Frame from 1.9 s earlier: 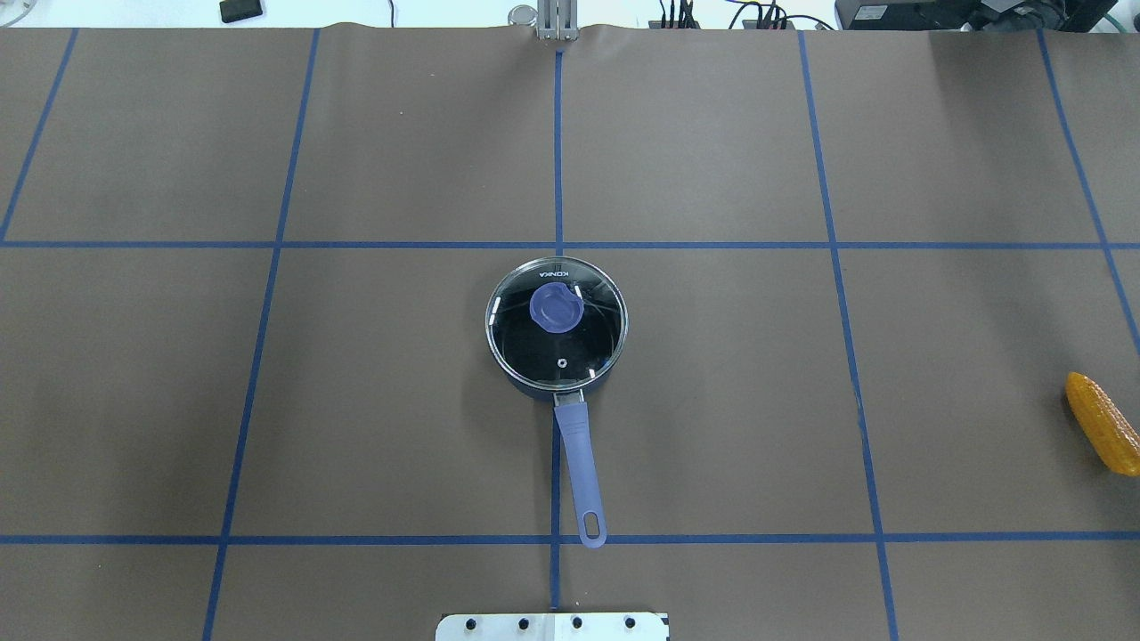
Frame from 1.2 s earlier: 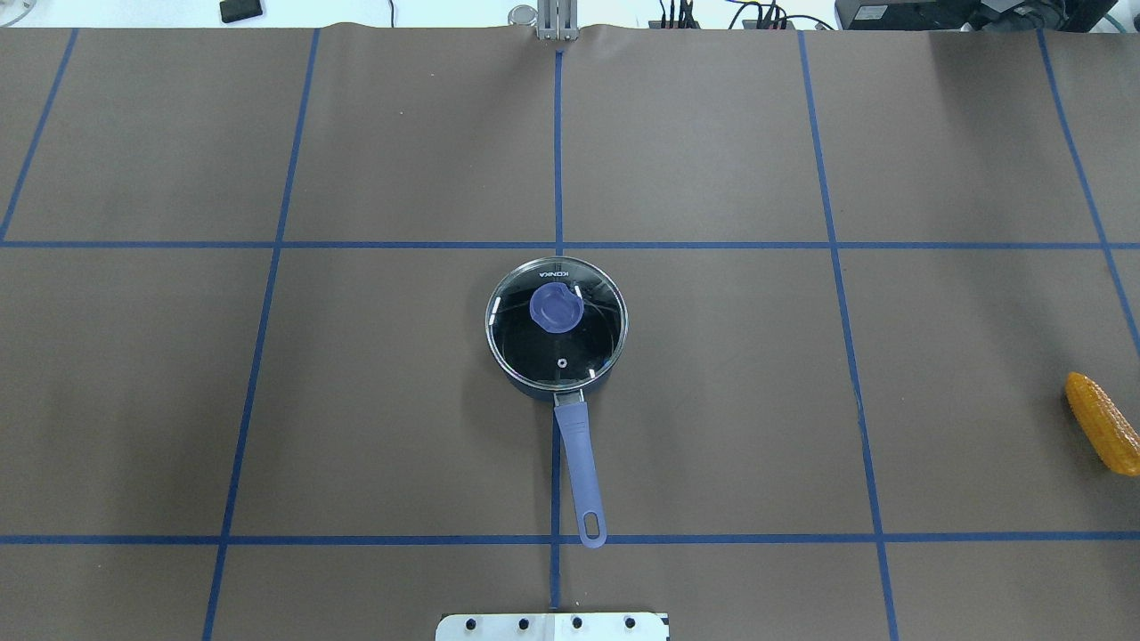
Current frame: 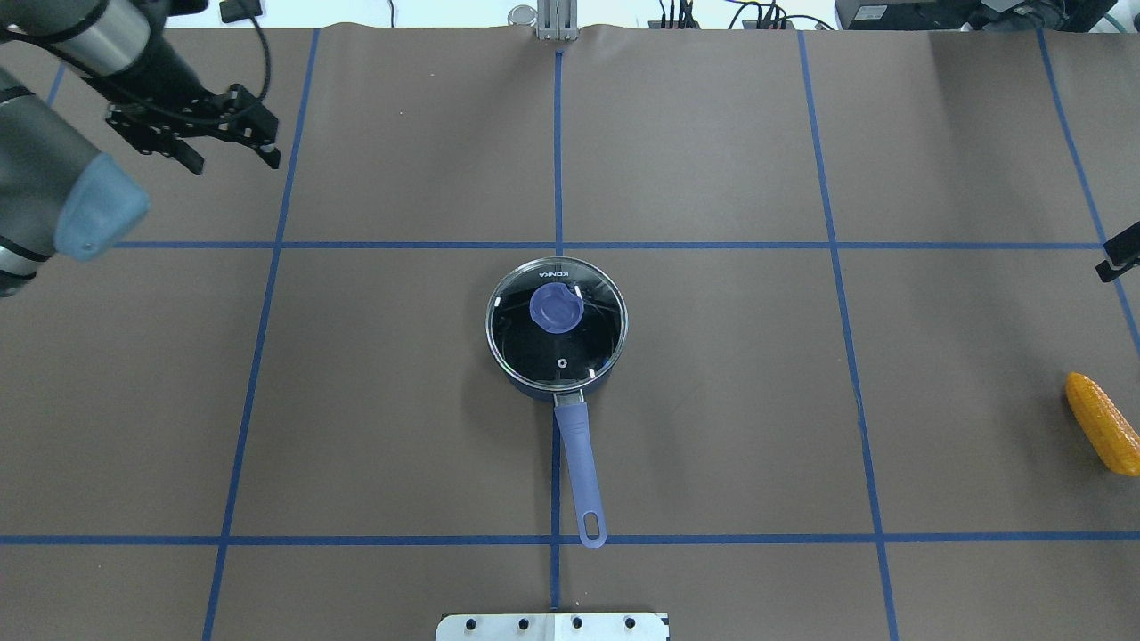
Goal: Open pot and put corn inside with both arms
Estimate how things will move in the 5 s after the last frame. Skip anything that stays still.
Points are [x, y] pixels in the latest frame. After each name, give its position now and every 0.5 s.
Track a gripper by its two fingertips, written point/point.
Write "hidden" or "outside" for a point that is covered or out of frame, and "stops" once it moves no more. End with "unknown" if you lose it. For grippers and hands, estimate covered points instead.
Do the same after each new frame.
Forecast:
yellow corn cob: [1104, 424] [1104, 424] [1104, 424] [1104, 424] [1104, 424] [1096, 417] [1079, 405] [1045, 371] [1029, 349] [1017, 335] [997, 314]
robot's left gripper: [212, 168]/[283, 163] [347, 180]/[422, 174] [445, 220]/[523, 216] [480, 233]/[558, 228] [481, 233]/[559, 228] [479, 234]/[558, 230] [481, 239]/[559, 236] [505, 286]/[581, 288] [520, 298]/[593, 301] [524, 303]/[590, 306] [523, 308]/[577, 311]
robot's right gripper: [1108, 276]/outside [1125, 334]/outside [1111, 371]/outside [1093, 405]/outside [1091, 431]/outside [1099, 441]/[1132, 425] [1081, 428]/[1106, 415] [1036, 389]/[1060, 378] [1016, 364]/[1041, 353] [1006, 352]/[1030, 341] [991, 336]/[1016, 325]

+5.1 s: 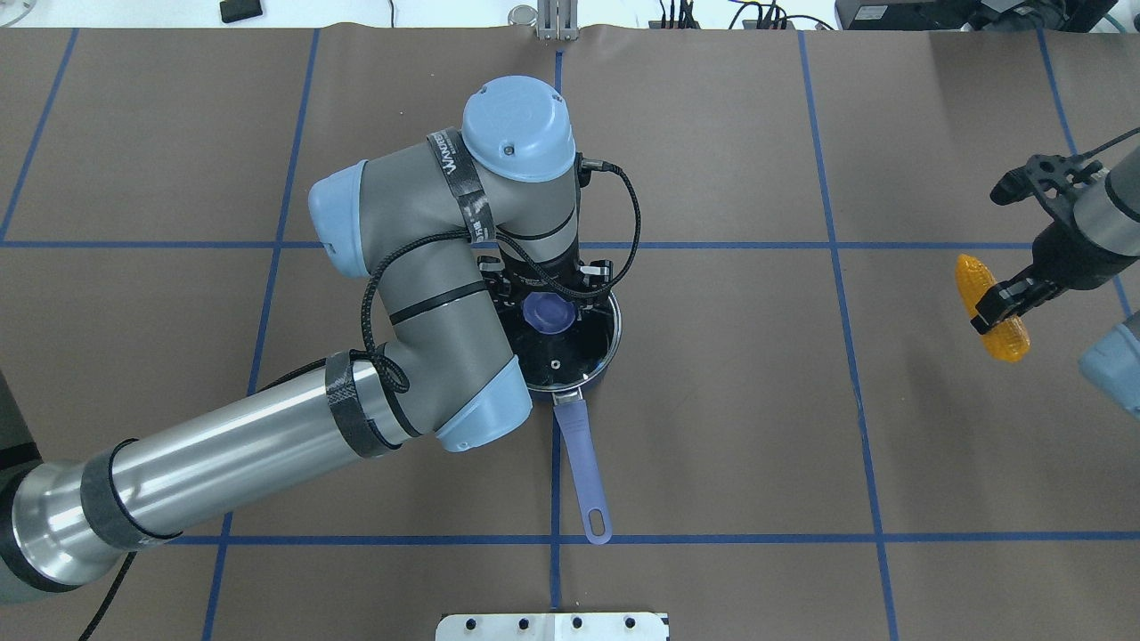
glass lid with blue knob: [550, 324] [550, 322] [549, 320] [547, 317] [506, 287] [408, 237] [310, 210] [235, 209] [188, 235] [149, 267] [152, 280]
yellow corn cob: [990, 308] [955, 281] [946, 278] [943, 278] [855, 279] [723, 299] [606, 304] [556, 314] [540, 325] [531, 336] [529, 338]
robot's left gripper: [524, 308]/[577, 311] [524, 303]/[576, 306] [522, 303]/[574, 307] [521, 299]/[572, 303] [490, 266]/[542, 268] [379, 215]/[430, 221] [282, 182]/[329, 193] [200, 179]/[243, 194] [142, 208]/[184, 225] [112, 237]/[154, 253] [120, 255]/[159, 269]
robot's right gripper: [980, 327]/[1006, 316] [939, 297]/[967, 288] [932, 296]/[959, 287] [928, 296]/[956, 287] [861, 294]/[889, 286] [708, 316]/[739, 310] [594, 321]/[625, 315] [537, 325]/[568, 317] [521, 302]/[587, 288] [598, 244]/[667, 237] [675, 232]/[739, 224]

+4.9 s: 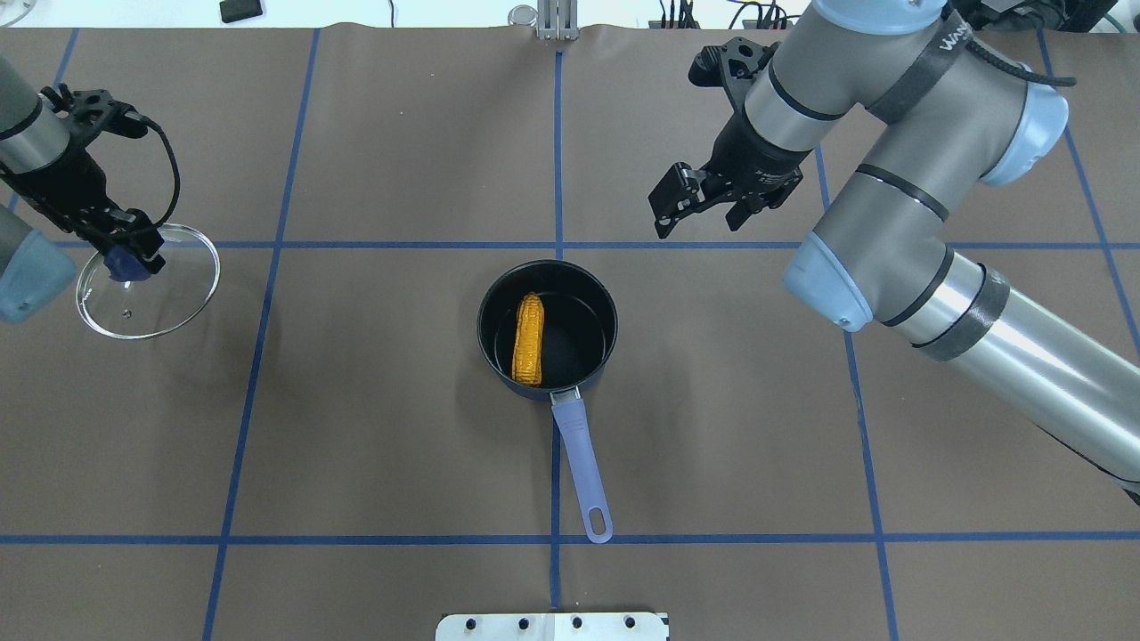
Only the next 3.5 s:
glass lid with blue knob: [148, 281] [164, 278] [177, 286] [184, 290] [189, 292] stops
robot's left gripper: [116, 254]/[157, 267] [132, 253]/[171, 265] [147, 260]/[185, 271] [154, 265]/[195, 278] [142, 249]/[196, 267] [39, 174]/[97, 194] outside outside
robot's right gripper: [660, 232]/[725, 224] [690, 234]/[753, 224] [696, 239]/[758, 228] [700, 242]/[761, 229] [717, 235]/[777, 221] [793, 189]/[856, 178] [850, 145]/[917, 128] [1047, 132]/[1119, 124]

